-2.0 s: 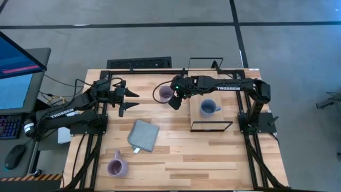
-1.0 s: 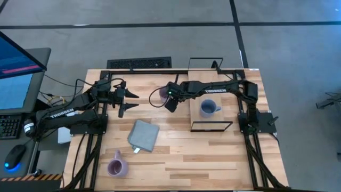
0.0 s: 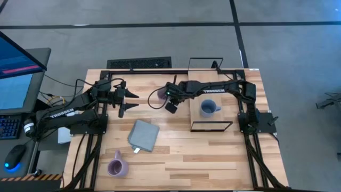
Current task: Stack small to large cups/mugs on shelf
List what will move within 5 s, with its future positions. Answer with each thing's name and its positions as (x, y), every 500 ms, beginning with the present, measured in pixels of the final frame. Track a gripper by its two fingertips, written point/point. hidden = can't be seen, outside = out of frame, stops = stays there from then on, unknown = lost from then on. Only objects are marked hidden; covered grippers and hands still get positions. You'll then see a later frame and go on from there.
small purple mug: (164, 93) (165, 86) (189, 74) (203, 80) (207, 88) (208, 91) (209, 92) (208, 91) (208, 91) stops
robot's right gripper: (172, 100)/(173, 98) (174, 92)/(175, 90) (196, 77)/(197, 75) (212, 84)/(212, 82) (215, 93)/(215, 91) (216, 94)/(216, 92) (217, 96)/(217, 94) (215, 94)/(215, 92) (215, 94)/(215, 92) (217, 94)/(217, 93) (217, 96)/(218, 94)

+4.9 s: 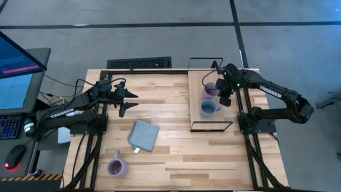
robot's right gripper: (217, 96)/(218, 94) (217, 97)/(217, 95) (216, 97)/(216, 95) (215, 96)/(215, 93) (215, 94)/(215, 92) (215, 94)/(215, 92) (215, 94)/(215, 92) (215, 94)/(215, 92) (215, 96)/(216, 91) (216, 95)/(217, 89) (217, 92)/(219, 87)

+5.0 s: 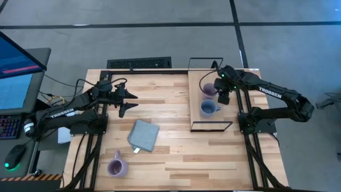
robot's left gripper: (138, 98)/(138, 104) (138, 98)/(138, 104) (138, 98)/(138, 105) (138, 99)/(138, 105) (138, 99)/(138, 105) (138, 99)/(138, 105) (138, 98)/(138, 104) (139, 94)/(139, 101) (136, 91)/(136, 99) (125, 93)/(126, 101) (114, 122)/(108, 129)
robot's right gripper: (217, 92)/(219, 87) (215, 91)/(216, 85) (213, 94)/(214, 88) (214, 93)/(215, 87) (216, 94)/(216, 88) (220, 97)/(220, 92) (223, 72)/(227, 67) (221, 70)/(224, 64) (220, 87)/(222, 80) (228, 87)/(230, 81) (223, 85)/(226, 79)

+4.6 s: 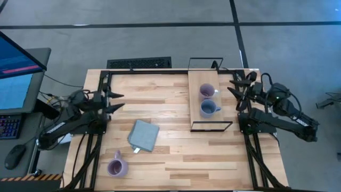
robot's left gripper: (124, 96)/(125, 103) (111, 125)/(104, 132) (103, 132)/(96, 138) (106, 129)/(99, 135) (113, 137)/(105, 140) (118, 148)/(111, 151) (118, 154)/(110, 156) (120, 153)/(112, 155) (119, 155)/(112, 158) (118, 155)/(113, 157) (118, 155)/(116, 156)
robot's right gripper: (227, 87)/(229, 81) (223, 85)/(225, 79) (219, 85)/(221, 81) (215, 83)/(218, 80) stops

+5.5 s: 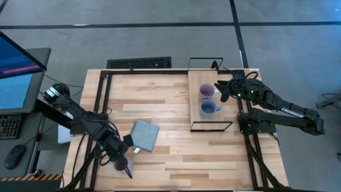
large purple mug: (123, 164) (129, 152) (130, 149) (130, 149) (130, 149) (130, 149) (130, 149) (130, 149) (129, 149) (140, 128) (150, 106)
robot's left gripper: (120, 152)/(119, 153) (127, 141)/(127, 141) (128, 138)/(128, 138) (124, 137)/(124, 137) (125, 137)/(124, 139) (129, 137)/(125, 145) (131, 137)/(128, 145) (130, 140)/(127, 146) (131, 140)/(131, 141) (130, 127)/(130, 128) (140, 92)/(140, 93)
robot's right gripper: (214, 84)/(217, 81) (213, 85)/(216, 82) (209, 89)/(212, 86) stops

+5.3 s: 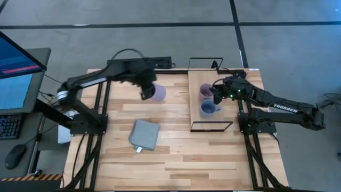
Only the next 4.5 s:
large purple mug: (156, 93) (168, 87) (165, 83) (164, 87) (162, 90) (164, 90) (167, 90) (170, 90) (172, 90) (174, 91)
robot's left gripper: (151, 84)/(151, 85) (166, 78)/(166, 79) (162, 74)/(162, 75) (162, 79)/(162, 79) (160, 81)/(160, 82) (162, 82)/(162, 83) (166, 82)/(166, 83) (172, 83)/(172, 83) stops

